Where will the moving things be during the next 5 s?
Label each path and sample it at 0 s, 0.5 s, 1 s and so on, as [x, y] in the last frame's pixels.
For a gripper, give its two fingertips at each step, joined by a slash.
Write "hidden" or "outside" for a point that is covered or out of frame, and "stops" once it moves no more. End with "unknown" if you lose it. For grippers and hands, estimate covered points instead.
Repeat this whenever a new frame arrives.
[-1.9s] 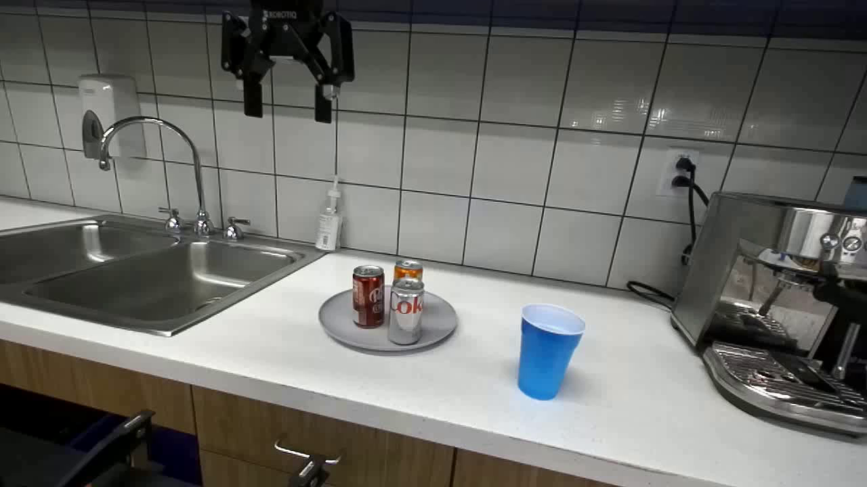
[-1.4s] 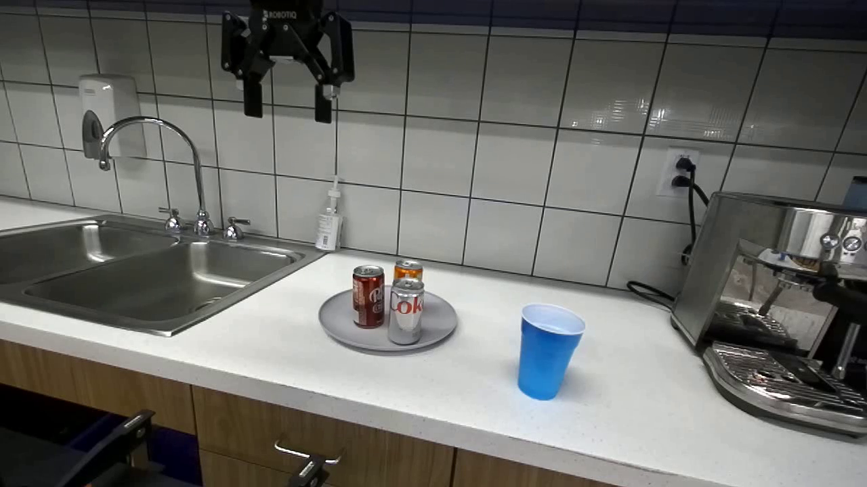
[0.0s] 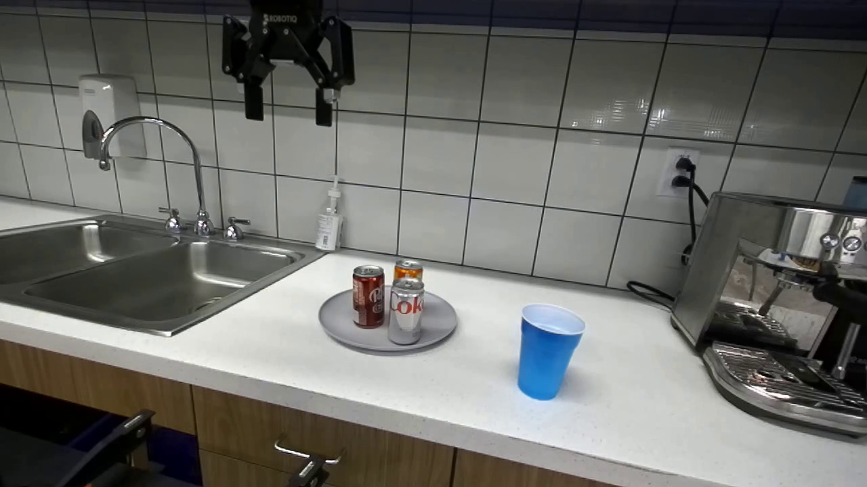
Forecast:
gripper: [325, 126]/[259, 120] [332, 144]/[269, 137] [339, 166]/[280, 159] [344, 199]/[290, 190] [348, 225]/[299, 214] [355, 253]/[311, 243] [364, 266]/[325, 257] [370, 273]/[335, 264] [373, 281]/[340, 273] [378, 288]/[347, 279] [381, 290]/[351, 282]

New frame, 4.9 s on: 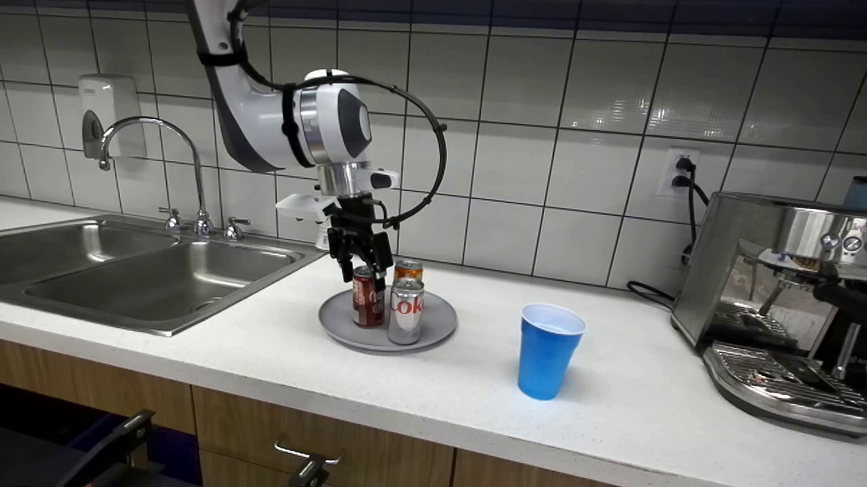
dark red soda can: [368, 296] [367, 296] [361, 290] [351, 283] [325, 274] [291, 279] [268, 288] [257, 297] [254, 303] [253, 308] [253, 312]
gripper: [380, 290]/[349, 282] [379, 293]/[359, 287] [379, 292]/[358, 287] [365, 279]/[345, 274] [339, 270]/[317, 264] [304, 274]/[280, 268] [282, 284]/[256, 279] [271, 291]/[244, 286] [269, 299]/[242, 294] [274, 297]/[236, 291] [277, 287]/[238, 281]

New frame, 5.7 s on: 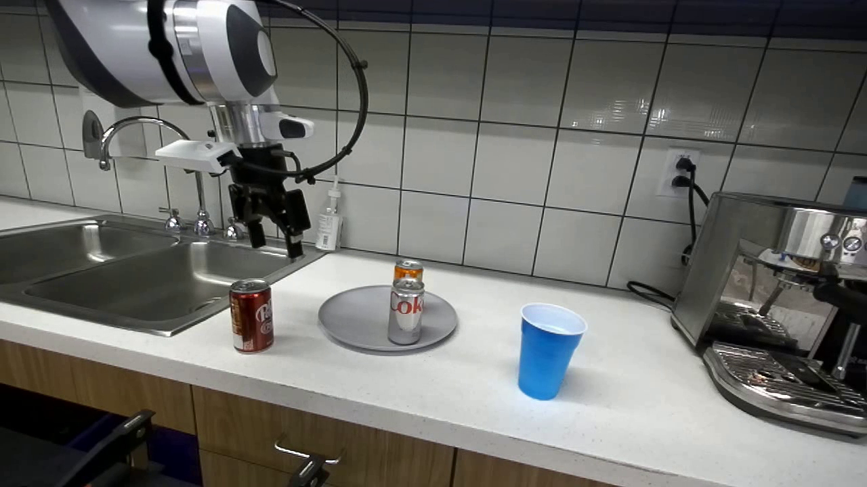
gripper: [296, 255]/[259, 247] [318, 242]/[282, 233] [354, 238]/[316, 230] [395, 243]/[352, 236] [419, 255]/[371, 247] [421, 262]/[374, 254] [420, 263]/[373, 254] [416, 270]/[372, 261] [421, 276]/[379, 267] [429, 285]/[386, 278] [430, 291]/[388, 285]

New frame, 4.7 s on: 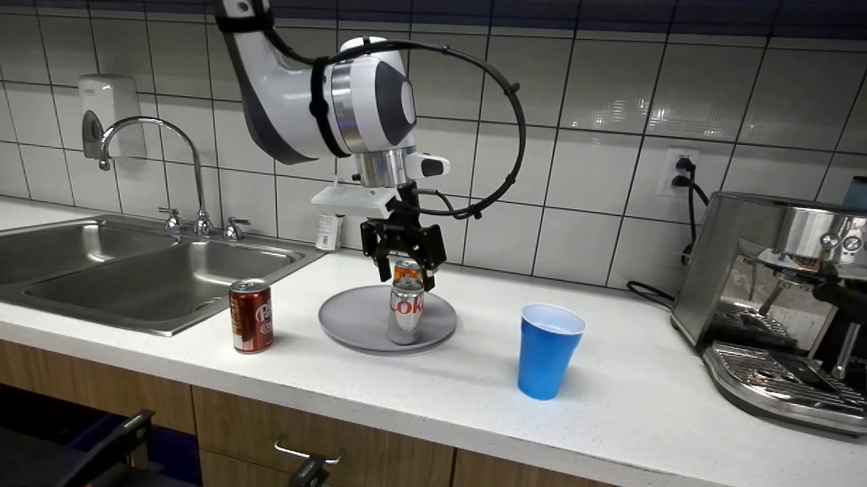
gripper: [428, 288]/[386, 281] [432, 295]/[390, 289] [427, 302]/[397, 298] [426, 300]/[398, 296] [428, 295]/[400, 290] [430, 294]/[403, 289] [434, 297]/[398, 291] [436, 305]/[395, 298] [431, 307]/[402, 303] stops

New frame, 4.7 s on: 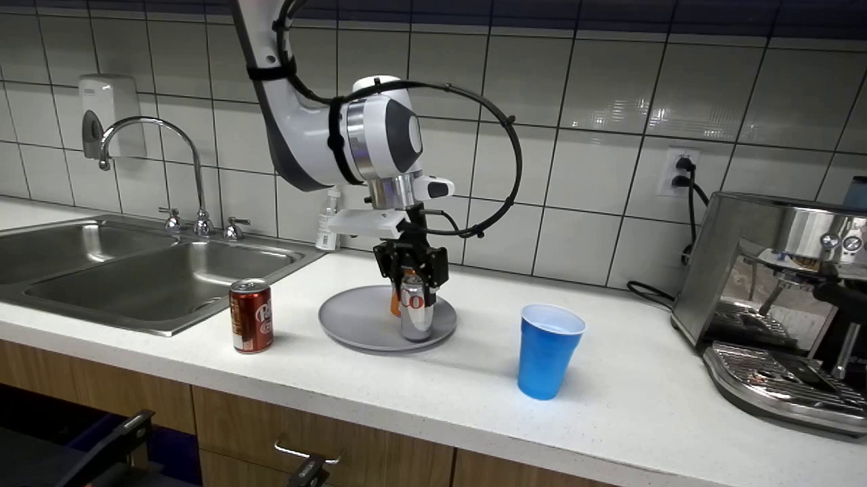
silver Diet Coke can: [417, 307] [418, 300] [423, 298] [431, 307] [439, 317] [444, 326] [443, 334] [443, 339] stops
gripper: [430, 305]/[404, 300] [430, 299]/[404, 293] [435, 298]/[409, 292] [447, 302]/[419, 295] [458, 314]/[429, 305] [459, 325]/[430, 315] [460, 332]/[430, 323] [459, 337]/[429, 327] [462, 339]/[425, 328] [468, 332]/[423, 319] [471, 314]/[426, 302]

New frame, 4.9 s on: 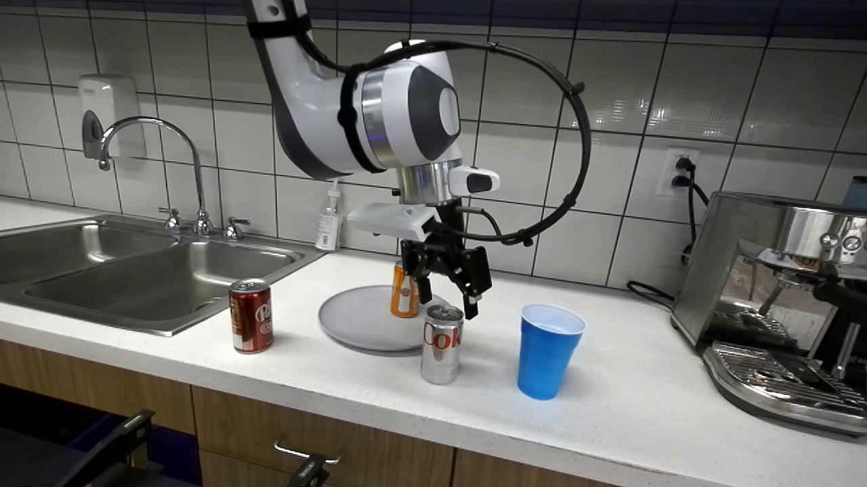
gripper: [471, 316]/[426, 304] [462, 300]/[418, 290] [435, 287]/[392, 279] [419, 281]/[376, 274] [423, 280]/[380, 273] [422, 282]/[380, 274] [420, 283]/[378, 274] [429, 279]/[387, 272] [425, 283]/[384, 276] [426, 285]/[386, 279] [429, 288]/[389, 282]

